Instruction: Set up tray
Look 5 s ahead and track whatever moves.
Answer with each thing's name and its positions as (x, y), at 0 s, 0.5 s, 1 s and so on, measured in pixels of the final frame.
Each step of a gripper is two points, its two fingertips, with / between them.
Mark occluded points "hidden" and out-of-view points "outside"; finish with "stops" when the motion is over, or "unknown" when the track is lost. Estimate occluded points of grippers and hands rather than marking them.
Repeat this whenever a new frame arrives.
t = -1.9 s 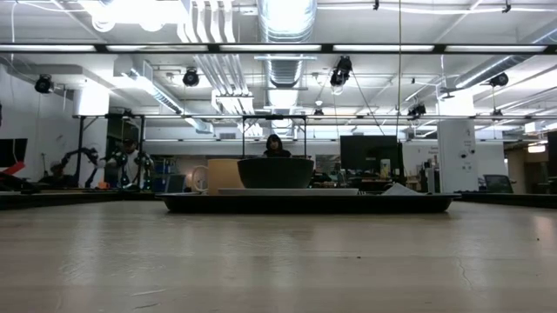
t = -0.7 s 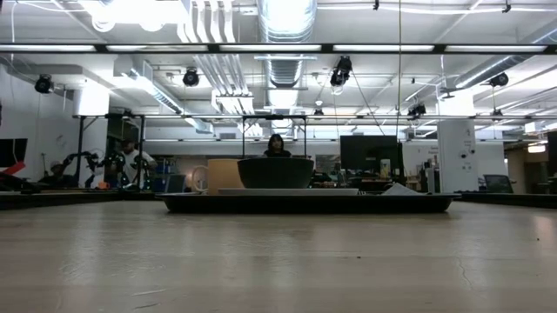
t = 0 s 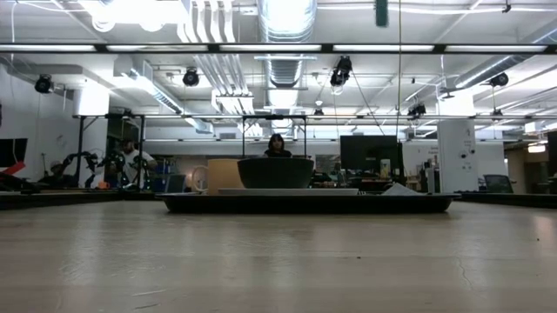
teal plastic utensil: (381, 8) (388, 91) (401, 160) (401, 183) (406, 188) (407, 193) (406, 195) hidden hidden hidden hidden
robot's right gripper: outside (372, 86)/(373, 87) (391, 160)/(393, 162) (386, 173)/(387, 175) (398, 187)/(400, 188) (396, 186)/(402, 191) (390, 169)/(393, 172) (367, 39)/(367, 40) (414, 40)/(414, 42) outside outside

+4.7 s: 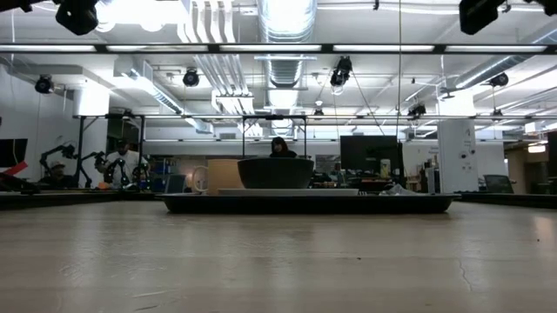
robot's left gripper: outside outside outside outside outside (120, 10)/outside (113, 51)/(87, 31) (113, 56)/(88, 36) (113, 65)/(89, 46) stops
robot's right gripper: outside outside outside outside outside outside outside/(555, 7) outside outside (514, 89)/(511, 90) (514, 89)/(511, 90)

